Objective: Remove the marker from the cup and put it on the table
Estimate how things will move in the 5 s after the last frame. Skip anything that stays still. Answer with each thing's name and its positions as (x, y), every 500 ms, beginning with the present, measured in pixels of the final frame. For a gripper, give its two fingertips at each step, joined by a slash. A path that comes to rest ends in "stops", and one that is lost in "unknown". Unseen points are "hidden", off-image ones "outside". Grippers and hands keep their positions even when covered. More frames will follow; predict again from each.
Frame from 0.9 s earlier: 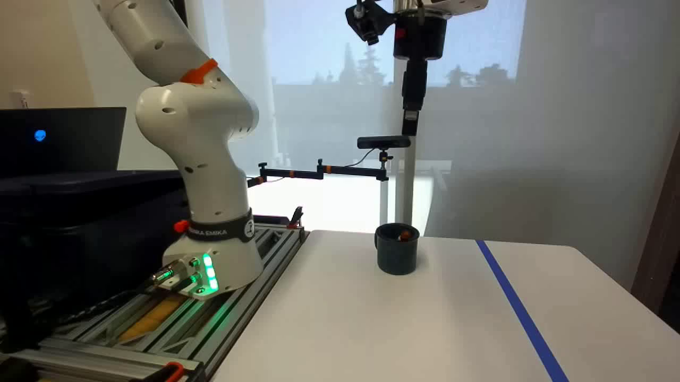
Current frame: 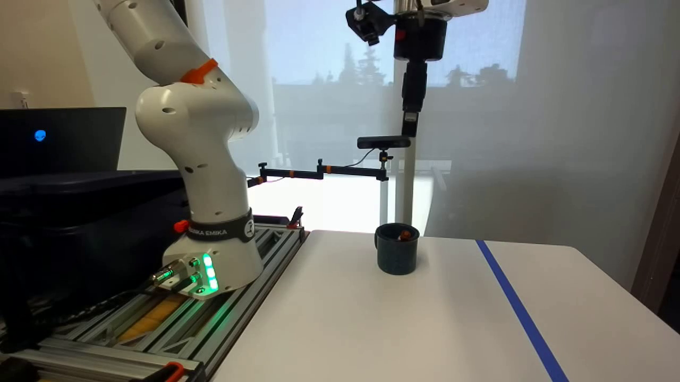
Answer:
gripper: (409, 137)/(408, 130) (388, 142)/(396, 123) (371, 137)/(386, 117) (360, 141)/(380, 124) (360, 141)/(380, 124) (360, 141)/(380, 124) (376, 147)/(399, 129) (383, 177)/(415, 160) (382, 198)/(416, 183) (376, 207)/(412, 196) (379, 217)/(417, 208)

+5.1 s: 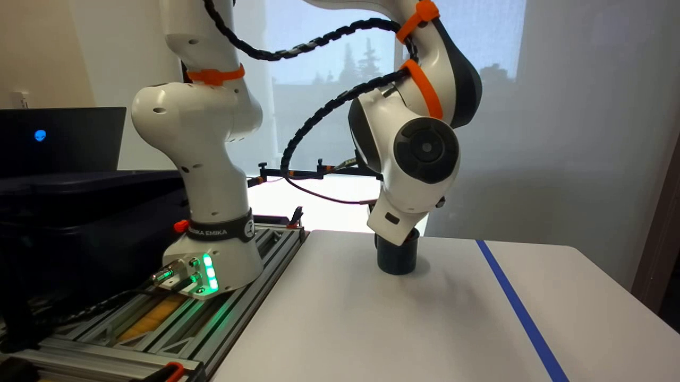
marker with red cap: hidden hidden hidden hidden hidden hidden (403, 225) (401, 241) (398, 260) (395, 279) (397, 289)
gripper: (381, 217)/(419, 209) (386, 224)/(424, 217) (390, 227)/(420, 223) (396, 230)/(417, 227) (399, 232)/(411, 231) (401, 225)/(408, 224) (396, 206)/(404, 205) (395, 213)/(405, 211) (388, 238)/(397, 236) (388, 265)/(398, 264) (389, 288)/(398, 288)

